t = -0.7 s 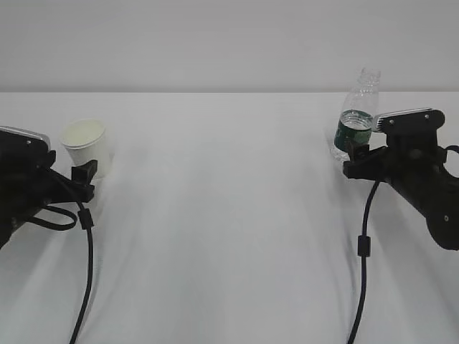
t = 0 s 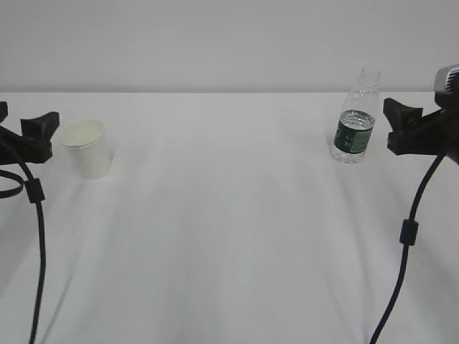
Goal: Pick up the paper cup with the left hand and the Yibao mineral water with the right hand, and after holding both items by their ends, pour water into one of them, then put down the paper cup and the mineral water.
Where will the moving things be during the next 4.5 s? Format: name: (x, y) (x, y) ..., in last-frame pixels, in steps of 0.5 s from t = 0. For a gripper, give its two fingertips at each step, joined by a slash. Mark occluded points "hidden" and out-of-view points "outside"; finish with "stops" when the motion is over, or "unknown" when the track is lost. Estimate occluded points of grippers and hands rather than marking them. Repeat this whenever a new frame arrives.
robot's left gripper: (9, 106)/(52, 114) outside/(2, 79) outside outside stops
robot's right gripper: (393, 106)/(438, 95) (455, 72)/outside outside outside stops

